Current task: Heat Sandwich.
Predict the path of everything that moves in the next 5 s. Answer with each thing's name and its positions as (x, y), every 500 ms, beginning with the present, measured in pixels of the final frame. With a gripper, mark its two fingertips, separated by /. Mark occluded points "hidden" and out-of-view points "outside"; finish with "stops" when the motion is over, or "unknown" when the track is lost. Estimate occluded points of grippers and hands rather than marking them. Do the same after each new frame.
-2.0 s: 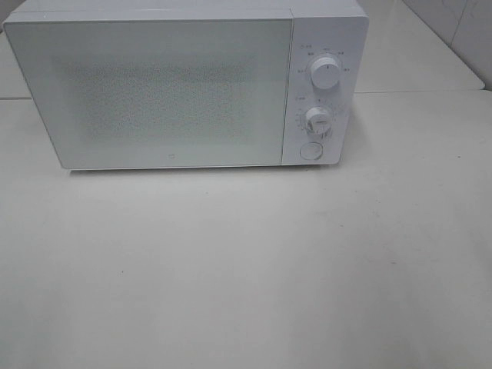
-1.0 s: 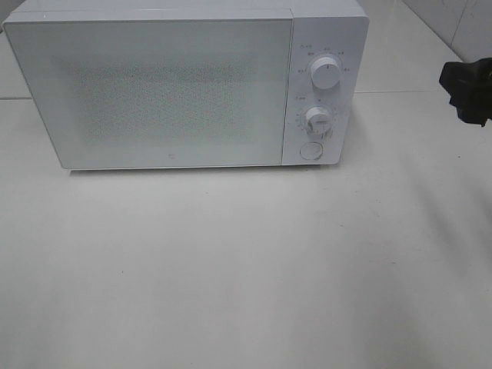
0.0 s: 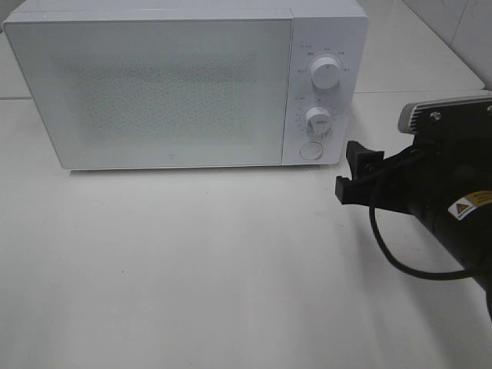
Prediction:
black robot gripper: (351, 144)/(357, 144) (306, 166)/(312, 166) (308, 160)/(314, 161) (318, 149)/(322, 152) (330, 148)/(331, 153) (337, 158)/(338, 163) (337, 161)/(338, 166) (319, 152)/(319, 157) (311, 147)/(312, 152) stops

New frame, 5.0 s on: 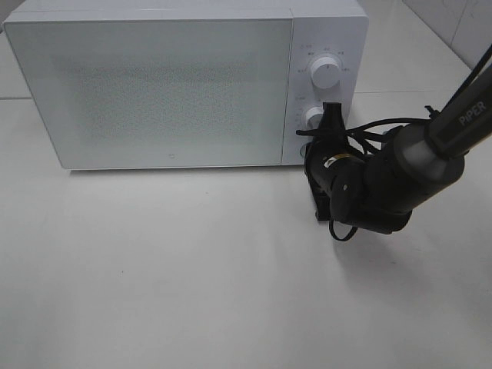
white microwave door: (158, 94) (149, 103) (117, 135) (87, 166) (81, 169) (76, 173) stops
black robot gripper: (311, 147)/(312, 152) (310, 146)/(310, 151) (308, 145)/(309, 151) (308, 145)/(308, 150) (311, 145)/(311, 151) (313, 146)/(314, 151) (316, 160)/(317, 165) (311, 186)/(314, 190) (309, 210)/(314, 213) (332, 217)/(339, 221) (344, 219)/(354, 220)

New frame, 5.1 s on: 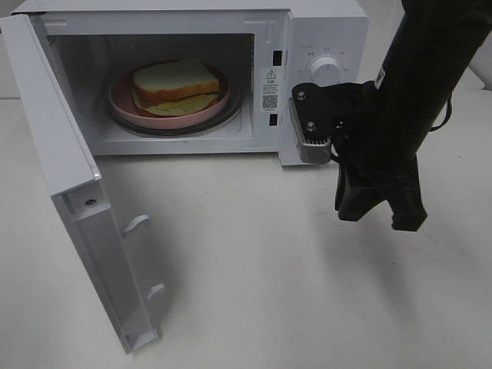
black robot gripper: (346, 219)/(355, 220) (357, 208)/(364, 212) (352, 211)/(355, 217) (348, 198)/(345, 213) (320, 162)/(315, 184) (274, 132)/(270, 159) (231, 118)/(227, 147) (200, 115)/(196, 147) (185, 113)/(183, 143) (176, 112)/(174, 139) (183, 115)/(181, 135)

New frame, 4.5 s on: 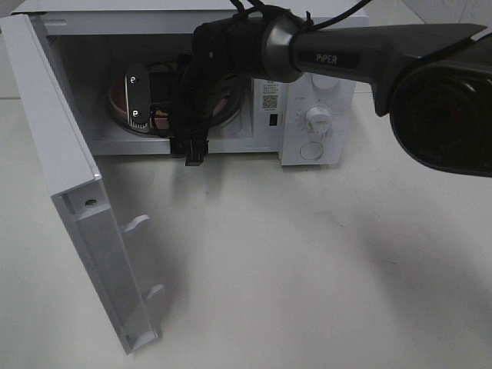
pink plate: (170, 97) (178, 98) (186, 100) (188, 102) (188, 103) (189, 105) (191, 114) (193, 122) (203, 127) (218, 131) (241, 134)
sandwich: (176, 88) (184, 90) (193, 92) (196, 93) (196, 94) (196, 97) (199, 105) (201, 112) (212, 117) (229, 120) (251, 121)
black robot gripper: (176, 112)/(174, 139) (183, 115)/(181, 135) (189, 119)/(189, 130) (192, 121)/(192, 129) (193, 123)/(193, 131) (198, 127)/(198, 135) (214, 137)/(213, 145) (230, 147)/(228, 156) (250, 153)/(248, 161) (272, 155)/(270, 164) (306, 155)/(304, 165)

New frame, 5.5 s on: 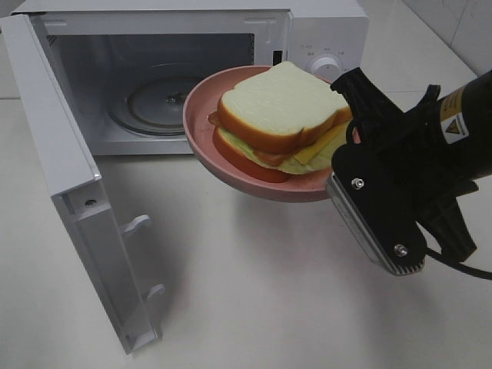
pink plate: (274, 134) (315, 153) (375, 143) (433, 144) (478, 148) hidden hidden (490, 202) (490, 214) (490, 229) (490, 238)
sandwich: (284, 121) (324, 141) (381, 131) (441, 132) (489, 135) hidden hidden (490, 208) (490, 217) (490, 228) (490, 236)
black robot gripper: (347, 153)/(344, 162) (391, 170)/(389, 179) (435, 166)/(433, 176) (466, 166)/(465, 176) (490, 172)/(490, 182) (490, 196)/(489, 205) (486, 215)/(484, 224) (472, 214)/(467, 223) (474, 223)/(469, 232) (463, 240)/(458, 250) (457, 251)/(451, 260)

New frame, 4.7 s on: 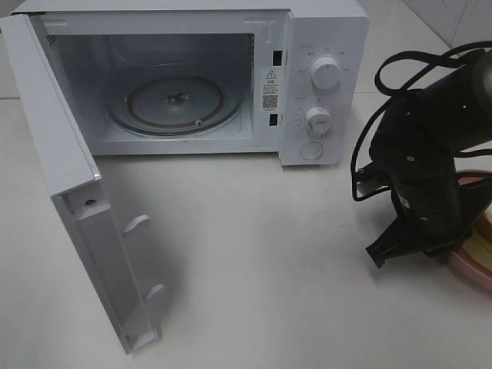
black robot gripper: (459, 248)/(454, 257) (455, 254)/(449, 262) (451, 244)/(434, 256) (447, 234)/(419, 250) (451, 216)/(418, 234) (467, 189)/(439, 203) (477, 172)/(451, 184) outside outside outside outside

